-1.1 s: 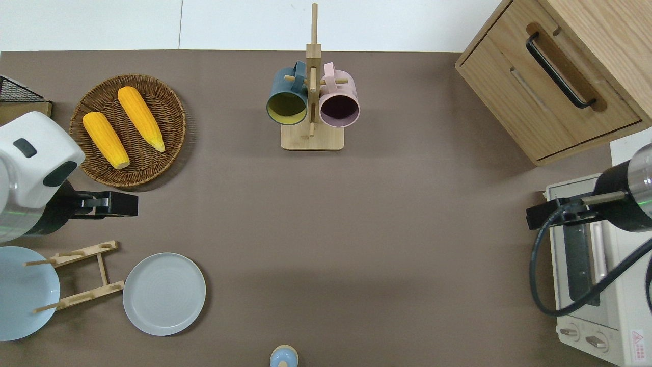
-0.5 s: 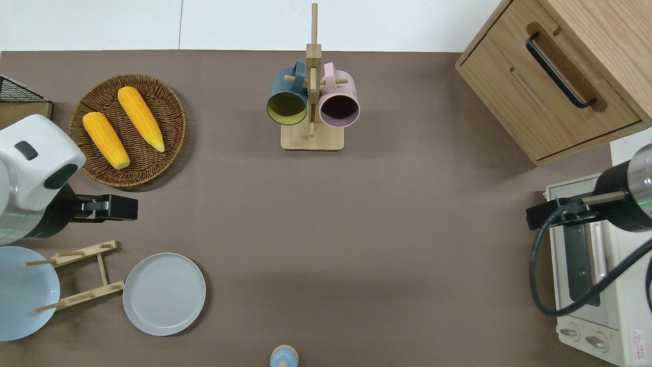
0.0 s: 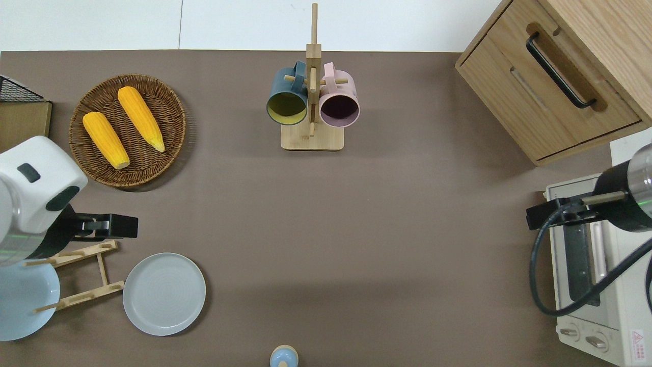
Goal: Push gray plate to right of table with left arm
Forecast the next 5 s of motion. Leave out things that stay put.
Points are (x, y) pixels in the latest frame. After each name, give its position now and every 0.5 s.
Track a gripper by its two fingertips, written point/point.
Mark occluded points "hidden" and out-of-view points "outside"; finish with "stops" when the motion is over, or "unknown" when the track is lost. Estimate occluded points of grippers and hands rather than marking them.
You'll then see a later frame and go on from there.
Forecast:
gray plate: (164, 294) (164, 294) (164, 294) (165, 294) (168, 295) (170, 296) (179, 288) (181, 282) (187, 278) (219, 271) (269, 267)
left gripper: (138, 221)/(138, 233) (145, 276)/(142, 288) (153, 278)/(149, 288) (157, 278)/(153, 288) (159, 277)/(156, 286) (162, 276)/(159, 285) (162, 275)/(159, 284) (162, 275)/(159, 284) (168, 273)/(165, 282) (200, 269)/(199, 278) (253, 268)/(253, 277)

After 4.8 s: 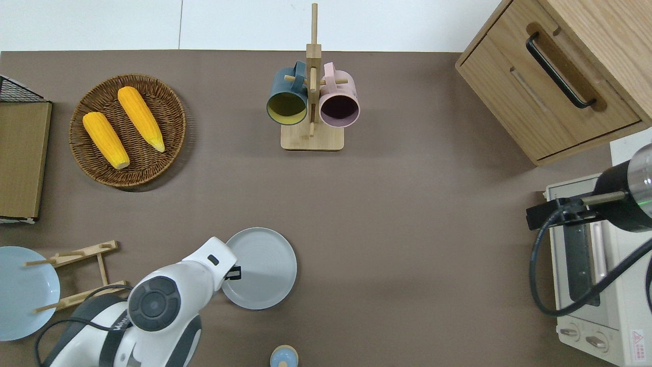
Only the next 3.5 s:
gray plate: (258, 268) (286, 266) (336, 255) (362, 242) stops
left gripper: (240, 268)/(240, 277) (271, 267)/(272, 276) (323, 258)/(326, 266) (352, 247)/(355, 256) (354, 244)/(357, 252) (354, 240)/(357, 249) (279, 225)/(280, 237) (221, 212)/(220, 226)

